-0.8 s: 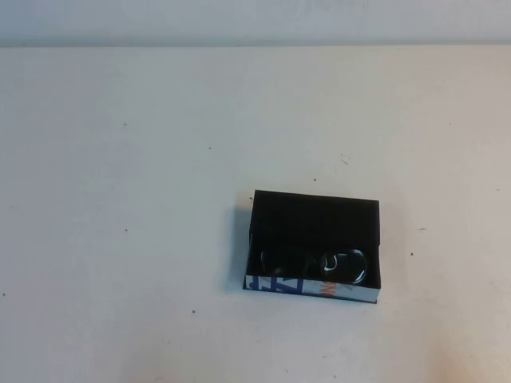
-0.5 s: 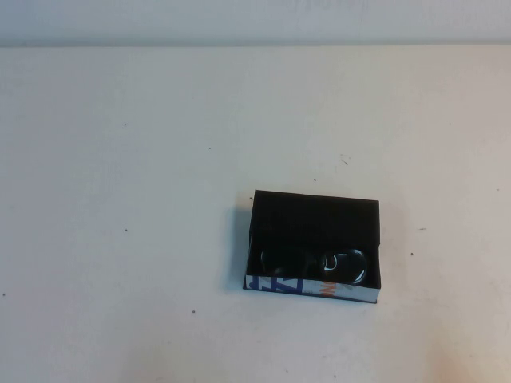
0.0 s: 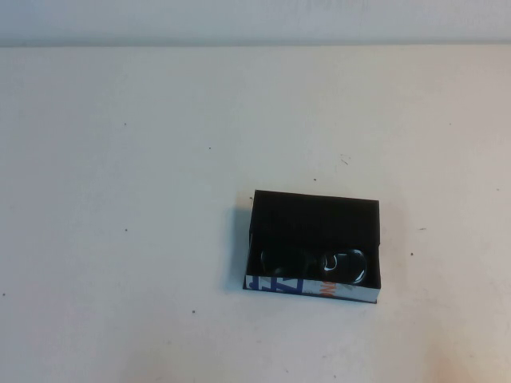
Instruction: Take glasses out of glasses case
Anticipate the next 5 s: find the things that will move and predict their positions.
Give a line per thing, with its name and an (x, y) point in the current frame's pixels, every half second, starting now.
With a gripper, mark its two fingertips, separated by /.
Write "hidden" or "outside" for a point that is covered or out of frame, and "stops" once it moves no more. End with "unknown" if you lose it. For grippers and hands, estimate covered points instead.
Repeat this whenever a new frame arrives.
black-framed glasses: (314, 265) (314, 265) (314, 265) (314, 265) (314, 265) (315, 271) (316, 274) (316, 274) (316, 273) (373, 221) (449, 256)
robot's right gripper: outside outside outside outside (472, 229)/(472, 229) (379, 253)/(379, 252) (333, 279)/(333, 249) (311, 277)/(313, 256) (317, 280)/(320, 263) (339, 196)/(340, 194) (488, 289)/(490, 289)

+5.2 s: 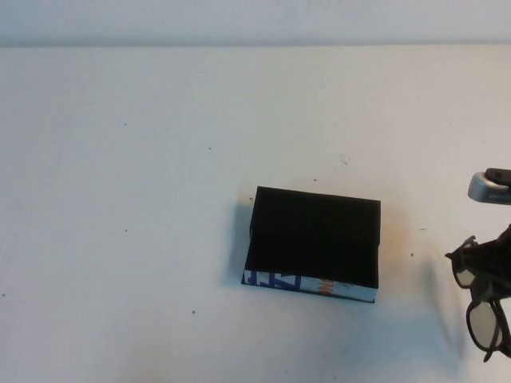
black-framed glasses: (481, 298) (462, 295) (450, 300) stops
robot's right gripper: (484, 306)/(486, 307) (466, 299)/(476, 300) (455, 252)/(468, 254) (502, 129)/(502, 129) outside outside outside outside outside outside outside

